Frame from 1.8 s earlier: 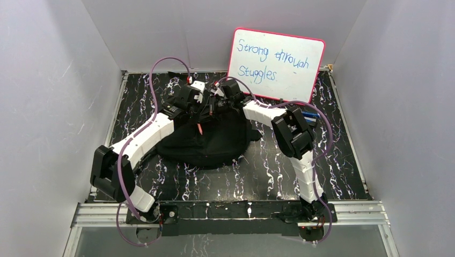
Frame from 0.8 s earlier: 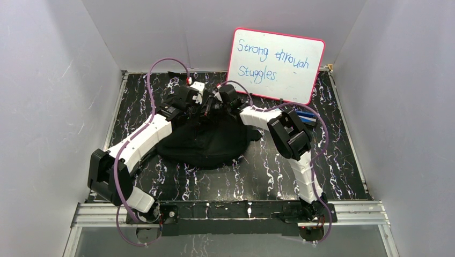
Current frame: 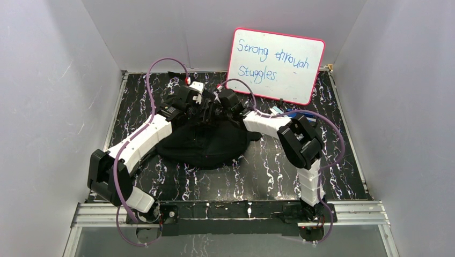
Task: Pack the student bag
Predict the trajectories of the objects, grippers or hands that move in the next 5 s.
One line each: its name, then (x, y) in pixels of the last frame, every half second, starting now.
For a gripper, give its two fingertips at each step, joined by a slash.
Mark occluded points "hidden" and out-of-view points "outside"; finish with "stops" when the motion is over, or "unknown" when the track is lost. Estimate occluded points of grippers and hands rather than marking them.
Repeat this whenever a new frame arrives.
black backpack: (206, 132) (206, 132) (206, 132) (206, 132) (206, 132) (206, 131) (205, 130) (205, 129) (211, 125) stops
robot's left gripper: (194, 120)/(194, 120) (195, 121)/(195, 121) (195, 121)/(195, 121) (195, 121)/(195, 121) (196, 122)/(196, 122) (198, 122)/(198, 122) (191, 115)/(196, 115) (183, 120)/(189, 121) (192, 125)/(197, 128) (204, 134)/(206, 138) (204, 136)/(206, 141)
robot's right gripper: (193, 122)/(199, 125) (206, 119)/(215, 121) (204, 119)/(212, 121) (205, 123)/(210, 124) (208, 123)/(208, 123) (209, 120)/(209, 120) (209, 118)/(209, 118) (210, 111)/(210, 111) (214, 102)/(214, 102) stops

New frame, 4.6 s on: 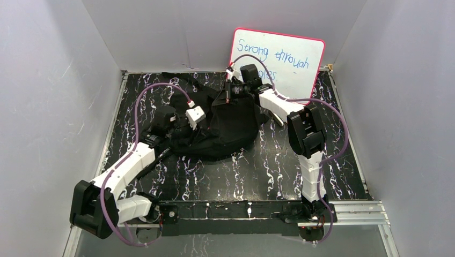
robot's left gripper: (202, 132)/(205, 136) (204, 139)/(206, 144) (202, 139)/(204, 143) (204, 133)/(206, 137) (204, 133)/(204, 133) (198, 125)/(204, 133) (203, 131)/(207, 138) (205, 135)/(205, 135) (203, 129)/(203, 129) (203, 125)/(203, 125) (203, 125)/(203, 125)
robot's right gripper: (213, 104)/(213, 104) (213, 105)/(213, 105) (213, 105)/(213, 105) (213, 106)/(213, 106) (214, 106)/(214, 106) (214, 106)/(214, 106) (214, 107)/(214, 107) (213, 107)/(214, 107) (217, 104)/(224, 105) (235, 107)/(252, 101) (215, 131)/(222, 122)

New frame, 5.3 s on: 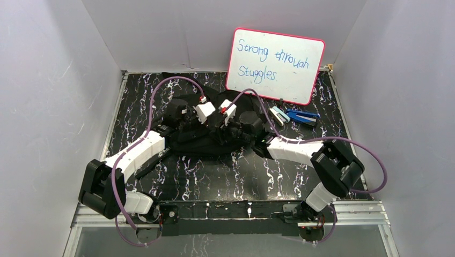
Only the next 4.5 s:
robot's left gripper: (203, 125)/(203, 125) (203, 125)/(203, 125) (203, 126)/(203, 126) (203, 116)/(203, 116) (199, 104)/(199, 104) (200, 97)/(200, 97) (191, 87)/(198, 92) (156, 84)/(171, 85) (146, 126)/(160, 122) (143, 132)/(157, 127)
robot's right gripper: (209, 133)/(216, 125) (208, 135)/(213, 128) (210, 131)/(210, 131) (211, 133)/(211, 133) (211, 135)/(211, 135) (212, 136)/(212, 136) (209, 143)/(214, 137) (216, 124)/(231, 111) (261, 109)/(283, 106) (270, 123)/(292, 120)

